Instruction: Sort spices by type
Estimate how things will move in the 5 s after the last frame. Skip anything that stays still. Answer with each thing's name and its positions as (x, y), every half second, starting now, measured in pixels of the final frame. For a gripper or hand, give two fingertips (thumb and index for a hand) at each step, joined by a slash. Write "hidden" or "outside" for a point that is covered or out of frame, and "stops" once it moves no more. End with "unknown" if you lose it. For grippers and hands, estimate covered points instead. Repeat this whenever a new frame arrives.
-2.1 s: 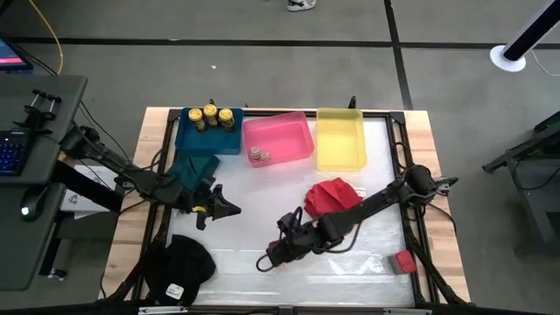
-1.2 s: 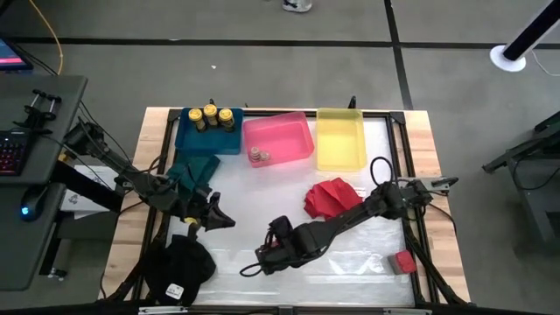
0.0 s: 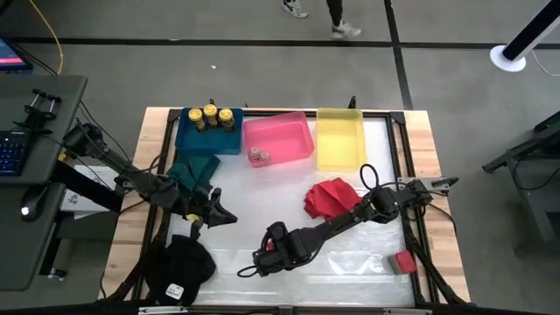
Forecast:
square spice jar with red lid: (274, 245) hidden hidden hidden (349, 127) stops
robot's left gripper: (236, 221)/(236, 221) (242, 209)/(242, 209) (249, 180)/(249, 180) (250, 144)/(250, 144) (253, 133)/(254, 133) (254, 132)/(256, 134) (253, 133)/(256, 135) (255, 140)/(258, 142) (259, 147)/(261, 149) stops
robot's right gripper: (266, 255)/(285, 247) (276, 239)/(287, 234) (312, 154)/(324, 149) (345, 123)/(355, 122) (342, 122)/(352, 121) (343, 120)/(355, 120) (343, 111)/(363, 109) (336, 131)/(354, 123) (386, 232)/(406, 222) (392, 258)/(412, 247) (395, 268)/(413, 255)

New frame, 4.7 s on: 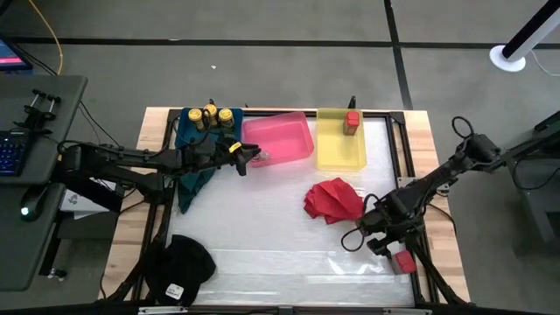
square spice jar with red lid: (402, 262) (400, 264) (397, 265) (387, 266) (360, 181) (339, 129) stops
robot's right gripper: (391, 261)/(410, 250) (390, 274)/(409, 261) (393, 276)/(406, 267) (384, 278)/(392, 271) (324, 175)/(332, 173) (336, 126)/(346, 123) (332, 133)/(342, 130) (333, 133)/(347, 129) (329, 123)/(343, 119) (322, 124)/(330, 116) (349, 147)/(349, 147)

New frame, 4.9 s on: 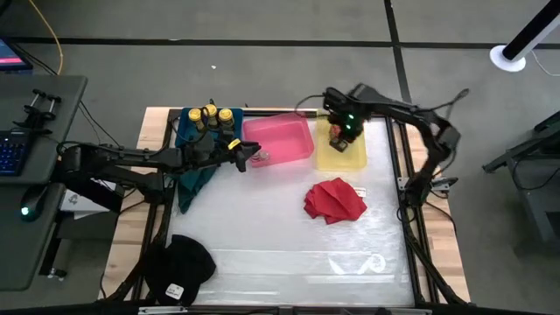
robot's left gripper: (259, 144)/(261, 147) (259, 144)/(261, 147) (259, 144)/(261, 146) (259, 144)/(261, 147) (261, 151)/(263, 154) (237, 151)/(237, 152) (218, 163)/(218, 163) (219, 168)/(219, 168) stops
robot's right gripper: (347, 142)/(348, 141) (343, 150)/(343, 150) (339, 139)/(339, 139) (337, 127)/(337, 127) (331, 126)/(331, 126) (328, 125)/(328, 125) (334, 143)/(334, 143) (348, 164)/(348, 164) (338, 181)/(338, 181) (340, 182)/(340, 182) (343, 193)/(343, 193)

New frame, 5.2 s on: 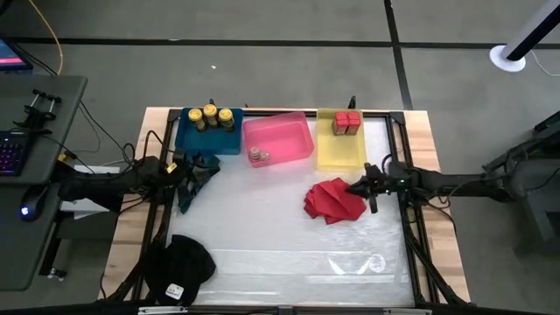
robot's right gripper: (344, 190)/(344, 190) (356, 181)/(356, 181) (354, 190)/(354, 190) (354, 190)/(354, 190) (352, 183)/(352, 183) stops

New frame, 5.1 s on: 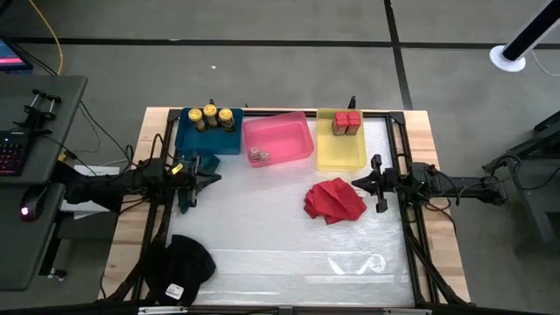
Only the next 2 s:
human hand: outside (2, 219)/(26, 207) (6, 215)/(28, 189) stops

